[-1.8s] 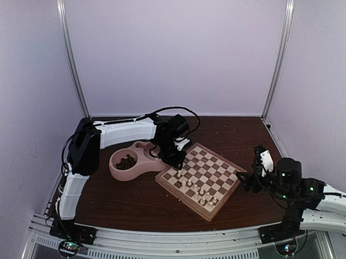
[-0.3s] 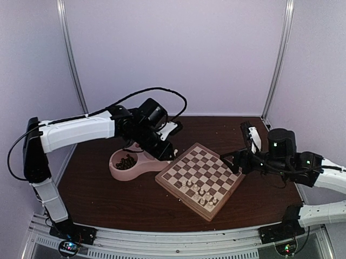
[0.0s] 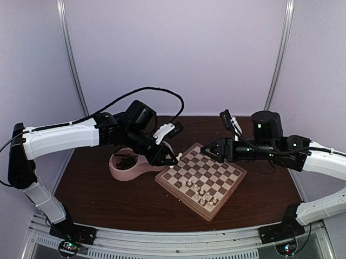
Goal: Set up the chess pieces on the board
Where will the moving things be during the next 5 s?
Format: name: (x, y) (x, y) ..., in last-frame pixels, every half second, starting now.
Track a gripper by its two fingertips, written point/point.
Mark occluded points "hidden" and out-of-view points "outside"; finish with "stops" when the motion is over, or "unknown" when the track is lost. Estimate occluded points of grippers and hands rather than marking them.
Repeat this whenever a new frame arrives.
white pawn: (179, 157) (183, 162) (186, 165) (188, 168) (203, 165) (218, 150) (201, 159) (187, 170) hidden hidden hidden
white chess piece: (172, 165) (176, 170) (178, 173) (178, 174) (176, 176) (167, 177) (157, 177) (150, 177) stops
robot's left gripper: (175, 161)/(177, 163) (181, 166)/(182, 168) (183, 169)/(184, 171) (183, 169)/(184, 172) (181, 171)/(182, 173) (173, 173)/(175, 175) (162, 171)/(164, 173) (151, 174)/(153, 175) stops
robot's right gripper: (201, 150)/(210, 150) (191, 157)/(196, 158) (188, 161)/(191, 162) (187, 162)/(188, 163) (200, 163)/(201, 162) (219, 146)/(220, 145) (203, 149)/(204, 147) (186, 166)/(187, 165) (183, 175)/(184, 174) (181, 177)/(183, 176) (181, 178)/(182, 176)

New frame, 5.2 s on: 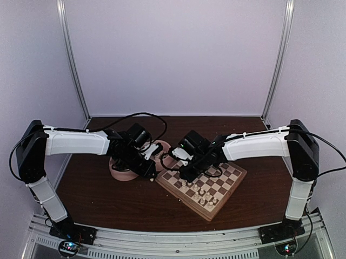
white chess piece: (152, 178) (152, 178) (152, 178) (155, 167) (163, 149) (169, 146) (170, 143) hidden hidden (188, 147) (217, 161)
robot's left gripper: (153, 175)/(156, 176) (154, 175)/(156, 176) (153, 175)/(156, 176) (153, 163)/(156, 163) (162, 145)/(165, 144) (168, 144)/(169, 141) (169, 141)/(171, 138) (171, 143)/(172, 140) (171, 144)/(172, 140) (152, 136)/(159, 128) (124, 132)/(140, 130)
robot's right gripper: (181, 177)/(183, 175) (181, 177)/(184, 174) (181, 176)/(186, 172) (188, 147)/(195, 141) (182, 160)/(188, 156) (170, 156)/(179, 152) (166, 148)/(175, 145) (167, 145)/(174, 143) (172, 145)/(174, 144) (191, 148)/(193, 148) (220, 161)/(222, 161)

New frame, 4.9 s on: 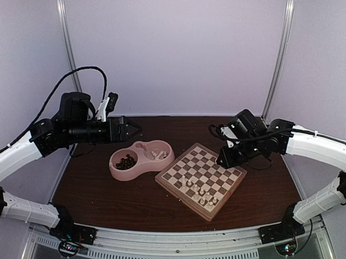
white chess piece: (217, 161) hidden hidden (205, 176) (205, 178) (205, 178) (205, 178) (205, 178) hidden hidden hidden
robot's left gripper: (126, 132)/(141, 129) (122, 136)/(139, 137) (125, 140)/(141, 144) (128, 143)/(144, 147) (132, 146)/(147, 150) (141, 154)/(154, 158) (172, 158)/(185, 164) (193, 160)/(205, 167) (199, 166)/(210, 174) (201, 173)/(207, 178) (203, 174)/(205, 175)
robot's right gripper: (218, 162)/(220, 161) (206, 168)/(208, 168) (201, 172)/(203, 172) (204, 176)/(207, 175) (201, 178)/(209, 176) (205, 154)/(214, 151) (234, 161)/(246, 157) (243, 162)/(255, 157) (248, 163)/(261, 160) stops

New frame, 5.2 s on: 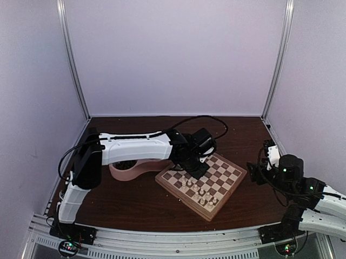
robot's left gripper: (198, 171)/(200, 173) (176, 157)/(178, 158) (164, 165)/(166, 166) (165, 169)/(168, 170) (168, 172)/(170, 173) (167, 172)/(169, 173) (161, 171)/(173, 176) (152, 149)/(165, 153) (150, 144)/(157, 146) (155, 147)/(161, 150) (157, 154)/(161, 155)

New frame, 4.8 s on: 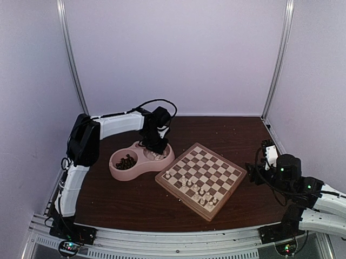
white pawn: (154, 154) (154, 154) (158, 142) (162, 131) (171, 127) (174, 126) (174, 127) (174, 129) (175, 131) hidden hidden
white knight: (161, 155) (161, 156) (160, 150) (160, 144) (169, 141) (171, 141) (170, 142) (170, 143) (171, 146) stops
white chess piece: (157, 157) (156, 158) (156, 150) (156, 143) (163, 138) (165, 138) (165, 139) (165, 140) (166, 143) stops
robot's left gripper: (157, 152)/(162, 154) (157, 153)/(160, 154) (154, 133)/(156, 134) (160, 136)/(162, 136) (171, 127)/(173, 127) (171, 130)/(173, 129) (171, 132)/(173, 131) (172, 133)/(173, 132) (173, 135)/(174, 134) (174, 138)/(175, 137) (174, 138)/(176, 137)
robot's right gripper: (245, 164)/(260, 160) (245, 164)/(260, 160) (244, 166)/(259, 162) (233, 162)/(247, 156) (193, 152)/(202, 148) (176, 147)/(180, 146) (169, 155)/(173, 151) (171, 154)/(176, 148) (170, 154)/(175, 147) (170, 152)/(175, 146) (170, 151)/(172, 148)

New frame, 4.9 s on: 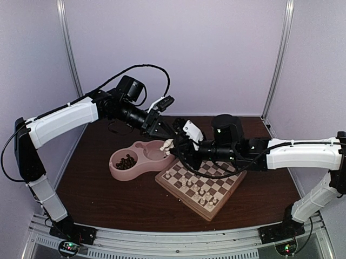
white knight: (170, 146) (171, 148) (186, 151) (201, 155) (205, 160) (201, 163) (195, 163) (189, 163) (189, 163) (189, 160) (191, 149)
white chess piece: (166, 144) (166, 144) (158, 145) (152, 153) (151, 150) (152, 155) stops
robot's left gripper: (174, 138)/(176, 137) (174, 138)/(176, 137) (168, 138)/(170, 138) (156, 147)/(158, 148) (154, 143)/(158, 145) (154, 138)/(165, 142) (177, 147)/(183, 148) (187, 156)/(192, 156) (188, 160)/(192, 160) (188, 161)/(190, 161) (188, 159)/(190, 158)
robot's right gripper: (170, 151)/(172, 148) (172, 153)/(174, 150) (183, 160)/(185, 157) (200, 161)/(202, 159) (205, 167)/(207, 165) (200, 169)/(203, 167) (191, 170)/(193, 168) (189, 170)/(191, 168) (187, 169)/(189, 167) (187, 169)/(189, 167) (186, 165)/(194, 160)

